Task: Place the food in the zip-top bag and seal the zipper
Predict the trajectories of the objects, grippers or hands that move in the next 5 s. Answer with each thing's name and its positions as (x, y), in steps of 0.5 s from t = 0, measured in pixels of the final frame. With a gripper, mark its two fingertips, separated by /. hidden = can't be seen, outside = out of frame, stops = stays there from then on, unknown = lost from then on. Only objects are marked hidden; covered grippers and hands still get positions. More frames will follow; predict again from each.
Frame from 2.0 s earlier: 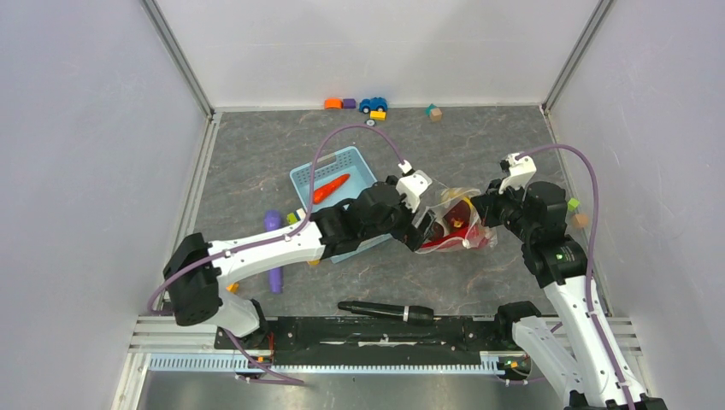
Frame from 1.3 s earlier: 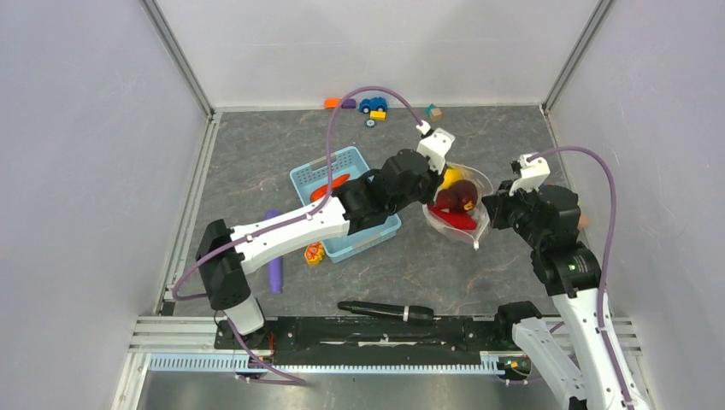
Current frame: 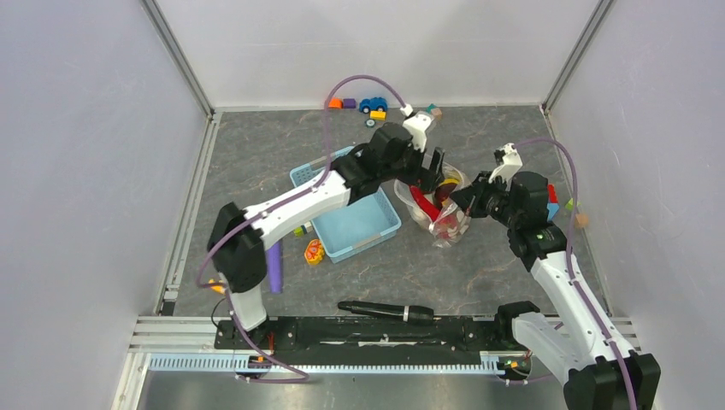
orange toy carrot: hidden (330, 188) (330, 188) (330, 188) (330, 189) (335, 188) (355, 178) (402, 180) (427, 178) (429, 188) (426, 195)
robot's left gripper: (416, 164)/(443, 178) (370, 161)/(399, 177) (328, 170)/(353, 186) (321, 179)/(341, 192) (322, 183)/(336, 191) (333, 189)/(338, 192) (343, 172)/(349, 175) (404, 185)/(409, 189) (422, 174)/(430, 176) (425, 190)/(433, 191) (424, 194)/(436, 195)

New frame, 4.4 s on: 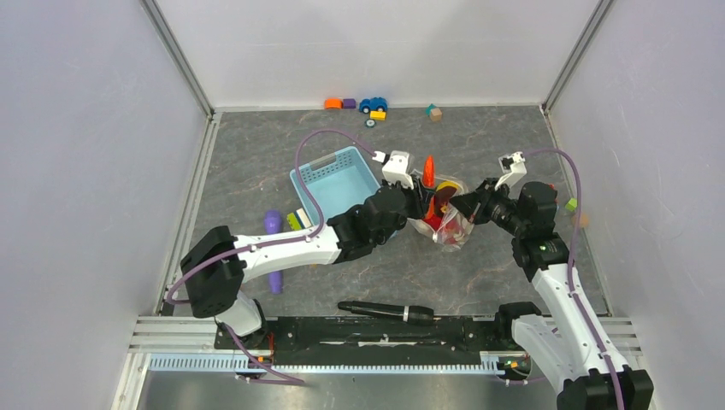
clear polka-dot zip-top bag: (441, 211) (441, 211) (442, 212) (439, 210) (438, 209) (439, 206) (445, 212) (447, 228) (450, 231) (452, 236) (451, 237)
orange toy carrot: (429, 187) (426, 194) (423, 200) (418, 203) (420, 204) (424, 202) (439, 205) (444, 216) (447, 219) (447, 223) (446, 225)
robot's left gripper: (426, 188)/(433, 189) (426, 194)/(434, 195) (413, 195)/(445, 199) (388, 179)/(423, 186) (379, 192)/(404, 198) (414, 190)/(414, 190) (455, 190)/(455, 190) (447, 209)/(447, 209) stops
robot's right gripper: (451, 198)/(451, 198) (448, 199)/(448, 199) (448, 199)/(448, 199) (448, 200)/(448, 200) (449, 202)/(449, 202) (449, 203)/(449, 203) (439, 210)/(445, 205) (466, 198)/(484, 192) (473, 186)/(497, 180) (463, 197)/(479, 189) (462, 204)/(478, 196)

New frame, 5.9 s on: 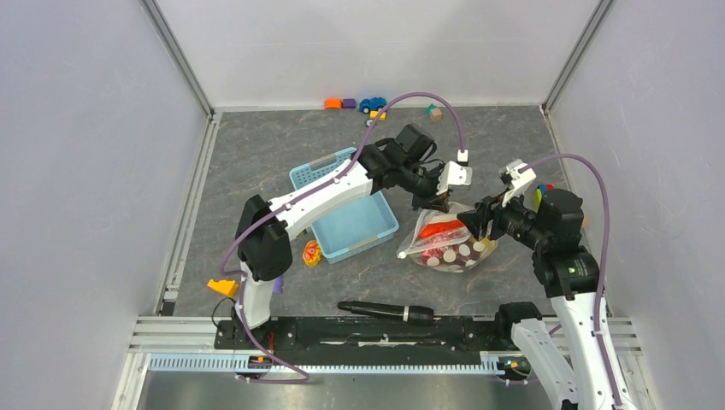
robot's left gripper: (448, 212)/(448, 212) (446, 217)/(446, 217) (438, 202)/(433, 232) (391, 228)/(394, 260) (398, 227)/(403, 252) (400, 239)/(405, 261) (409, 237)/(412, 255) (412, 238)/(414, 251) (416, 231)/(420, 246) (419, 232)/(419, 233) (419, 231)/(419, 231)
robot's right gripper: (458, 213)/(474, 204) (474, 213)/(481, 210) (481, 206)/(481, 206) (488, 204)/(488, 204) (487, 204)/(487, 204) (483, 205)/(483, 205) (480, 206)/(480, 206) (480, 206)/(480, 206) (480, 206)/(480, 206) (479, 206)/(479, 206) (472, 204)/(495, 202)

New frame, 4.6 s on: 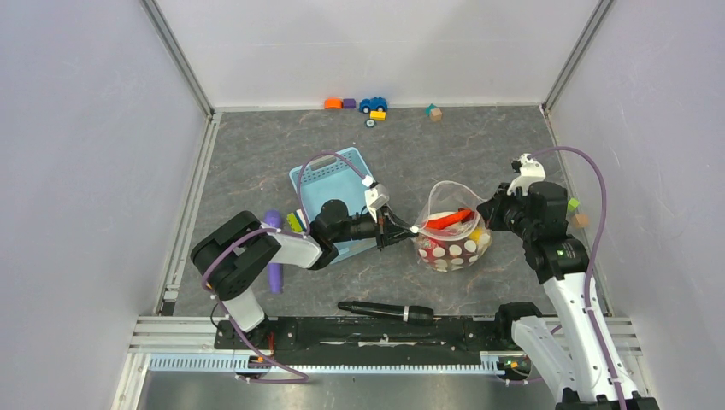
clear polka-dot zip-top bag: (452, 229) (451, 229) (448, 229) (446, 232) (443, 236) (442, 239) (438, 243) stops
orange toy carrot: (449, 219) (448, 220) (447, 220) (444, 224) (439, 231) (437, 234) (434, 236) (430, 236) stops
robot's left gripper: (419, 232)/(419, 232) (419, 231)/(419, 231) (419, 228)/(419, 228) (422, 228)/(422, 228) (420, 236)/(420, 236) (419, 239)/(419, 239) (415, 237)/(415, 237) (411, 231)/(411, 231) (405, 225)/(405, 225) (401, 222)/(401, 222) (397, 220)/(406, 239)
robot's right gripper: (479, 206)/(479, 206) (470, 201)/(502, 195) (442, 220)/(462, 190) (411, 238)/(422, 213) (413, 229)/(419, 217) (415, 228)/(415, 228) (415, 226)/(415, 226) (417, 223)/(417, 223) stops

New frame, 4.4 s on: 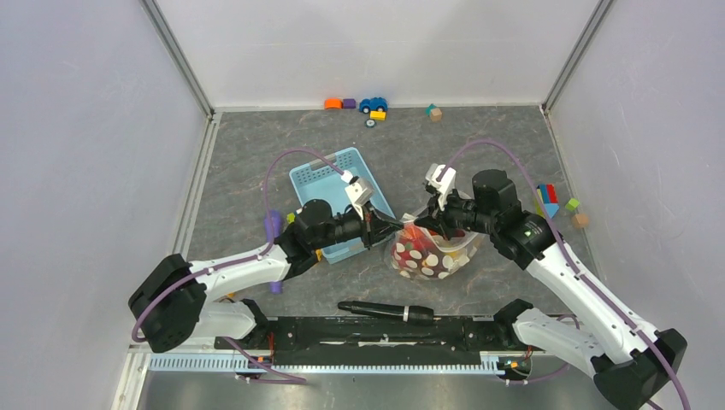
robot's left gripper: (402, 223)/(402, 223) (398, 221)/(402, 229) (412, 225)/(416, 241) (414, 230)/(414, 230) (407, 224)/(407, 224) (404, 220)/(404, 220) (402, 220)/(402, 220) (400, 219)/(400, 219) (395, 217)/(395, 217) (391, 217)/(391, 217) (388, 216)/(388, 216)
robot's right gripper: (417, 217)/(417, 217) (420, 216)/(420, 216) (411, 223)/(411, 223) (415, 221)/(415, 221) (424, 220)/(424, 220) (434, 218)/(434, 218) (442, 217)/(442, 217) (449, 215)/(449, 215) (454, 216)/(454, 216) (463, 216)/(463, 216) (473, 216)/(473, 216)

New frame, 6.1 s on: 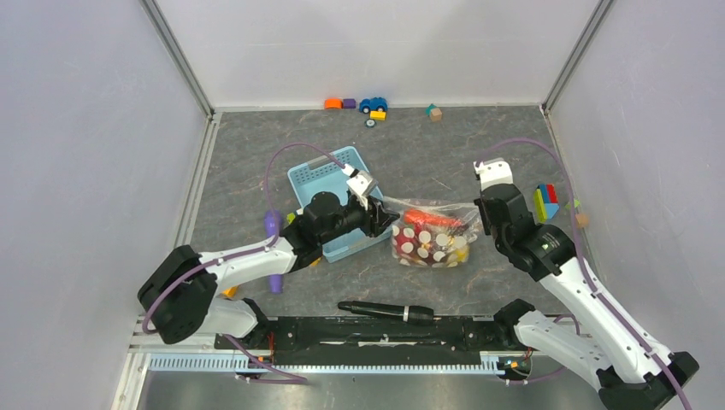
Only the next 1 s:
clear polka-dot zip-top bag: (433, 232) (447, 224) (452, 221)
orange toy carrot: (432, 219) (454, 213) (462, 211)
robot's left gripper: (388, 204)/(399, 213) (354, 180)/(382, 193) (278, 185)/(313, 176)
robot's right gripper: (495, 209)/(495, 209) (511, 209)/(521, 209) (498, 197)/(538, 203)

